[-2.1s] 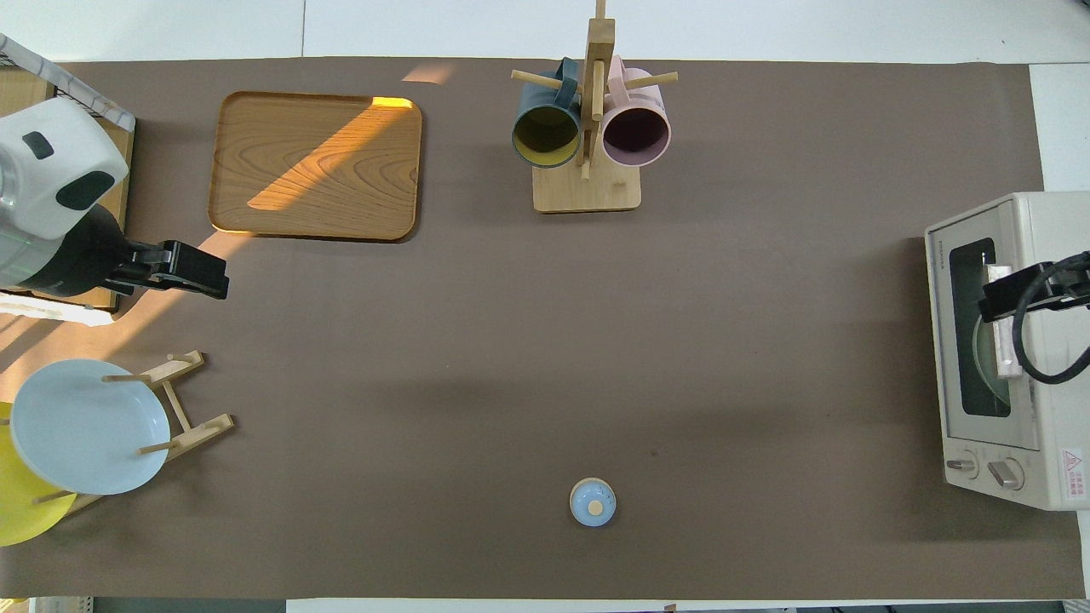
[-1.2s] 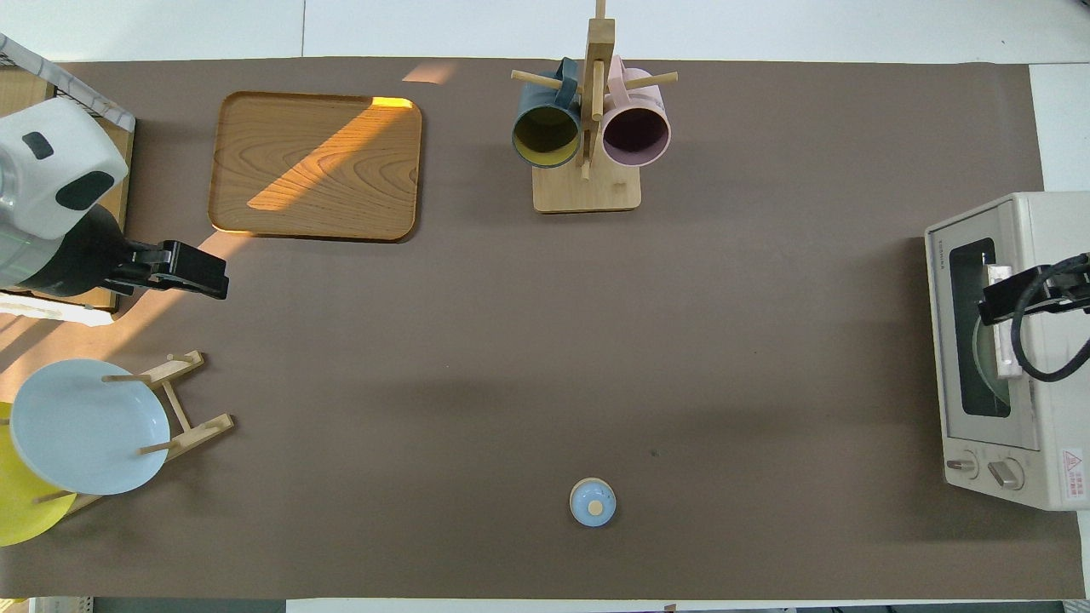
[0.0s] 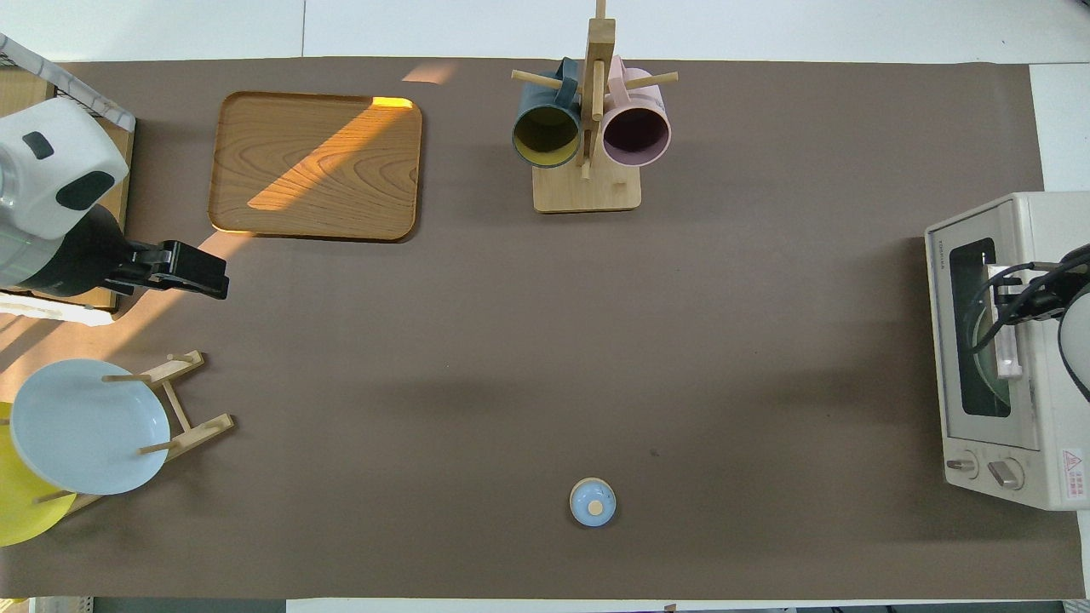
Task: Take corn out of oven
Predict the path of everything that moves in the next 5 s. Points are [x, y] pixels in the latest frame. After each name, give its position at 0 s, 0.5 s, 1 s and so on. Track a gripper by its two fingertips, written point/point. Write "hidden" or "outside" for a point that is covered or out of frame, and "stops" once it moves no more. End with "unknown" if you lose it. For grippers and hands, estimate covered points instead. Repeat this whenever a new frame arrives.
toaster oven door with glass window: [981, 325] [981, 325] [965, 325] [911, 331] [887, 334] stops
pale green plate: [1025, 347] [1025, 347] hidden hidden hidden hidden hidden hidden hidden hidden [657, 339]
yellow corn cob: hidden hidden hidden hidden [988, 370] [988, 370] hidden hidden hidden hidden [673, 336]
robot's right gripper: [1006, 315]/[1005, 315] [999, 324]/[998, 324] [967, 324]/[966, 324] [852, 327]/[851, 327] [813, 326]/[813, 326] [813, 309]/[812, 309] [900, 334]/[854, 336] [913, 350]/[870, 356] [876, 352]/[871, 354] [739, 345]/[737, 346] [574, 350]/[572, 350]

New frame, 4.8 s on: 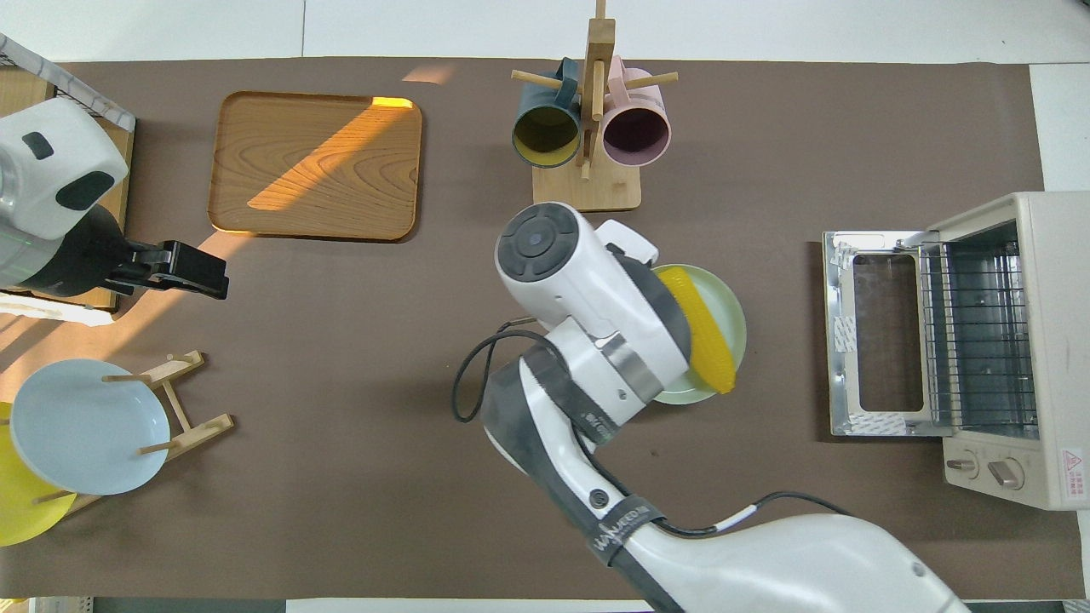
toaster oven door with glass window: [886, 334] [886, 334] [886, 334] [886, 334] [886, 334] [886, 334] [888, 334] [931, 329] [977, 325] stops
pale green plate: [678, 334] [622, 349] hidden [593, 358] stops
yellow corn cob: [697, 329] [634, 349] [602, 356] stops
robot's left gripper: [217, 285]/[128, 283] [217, 285]/[128, 283] [217, 285]/[128, 283] [217, 285]/[129, 283] [224, 286]/[135, 282] [326, 280]/[241, 293] [484, 313]/[414, 343] [600, 322]/[553, 369] [607, 310]/[577, 365] stops
robot's right gripper: [616, 344]/[614, 345] [541, 359]/[539, 359] [569, 340]/[540, 340] [693, 316]/[692, 316] [778, 346]/[778, 346] [815, 351]/[814, 351] [825, 349]/[824, 349] [925, 345]/[925, 345] [1010, 354]/[1009, 354] [1039, 347]/[991, 354] [1057, 294]/[962, 309]

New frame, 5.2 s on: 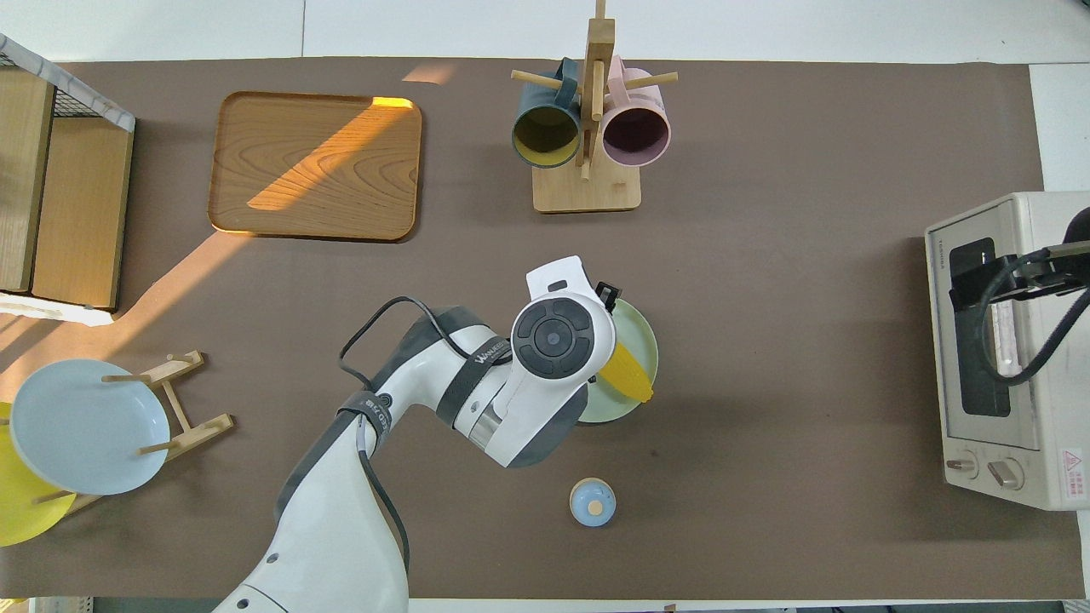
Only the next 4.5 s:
yellow corn cob: [610, 354] [610, 349] [561, 323] [441, 261] [334, 188] [339, 169] stops
robot's left gripper: [604, 305]/[579, 358] [598, 318]/[584, 348] [580, 300]/[564, 330] [445, 227]/[415, 249] [343, 162]/[310, 171] [351, 151]/[320, 153] [354, 150]/[315, 152] [306, 116]/[240, 121] [208, 171]/[120, 176] [185, 303]/[95, 308]
robot's right gripper: [1055, 284]/[960, 299] [1063, 286]/[968, 299] [1073, 286]/[978, 297] [1082, 287]/[986, 297] [1082, 287]/[986, 297] [1086, 287]/[991, 297] [1084, 285]/[988, 295] stops

